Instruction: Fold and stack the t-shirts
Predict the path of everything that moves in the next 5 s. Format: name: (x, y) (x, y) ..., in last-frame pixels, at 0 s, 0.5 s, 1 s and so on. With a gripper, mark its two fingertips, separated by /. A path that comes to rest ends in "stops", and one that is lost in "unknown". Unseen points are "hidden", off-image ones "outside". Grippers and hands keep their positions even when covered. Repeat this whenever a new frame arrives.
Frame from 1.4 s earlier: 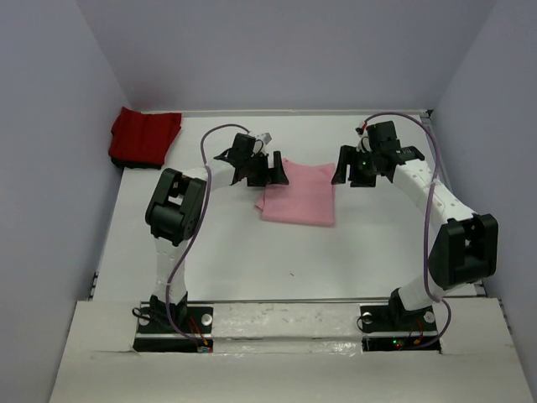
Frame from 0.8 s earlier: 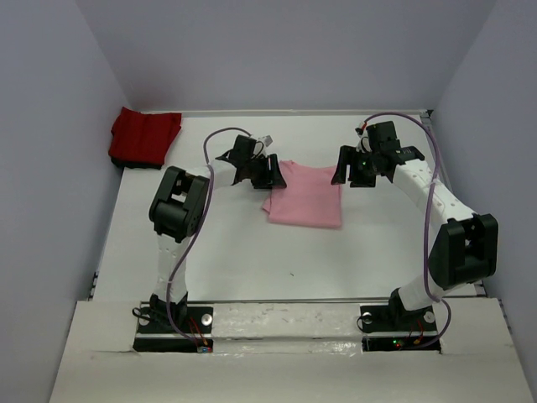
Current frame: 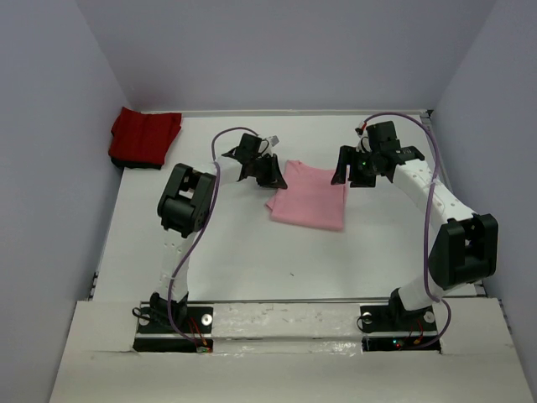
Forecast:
pink folded t-shirt: (309, 196) (309, 196) (300, 192) (266, 168) (236, 154) (213, 147) (206, 143) stops
robot's left gripper: (286, 188)/(286, 188) (285, 188)/(285, 187) (278, 186)/(278, 186) (243, 161)/(243, 161) (207, 152)/(207, 152) (186, 143)/(186, 143) (169, 143)/(189, 139) (166, 141)/(188, 136) (160, 130)/(183, 124) (202, 142)/(227, 138) (195, 170)/(222, 164)
robot's right gripper: (333, 182)/(350, 185) (333, 184)/(350, 187) (332, 187)/(350, 189) (331, 187)/(348, 190) (331, 187)/(348, 190) (330, 192)/(347, 194) stops

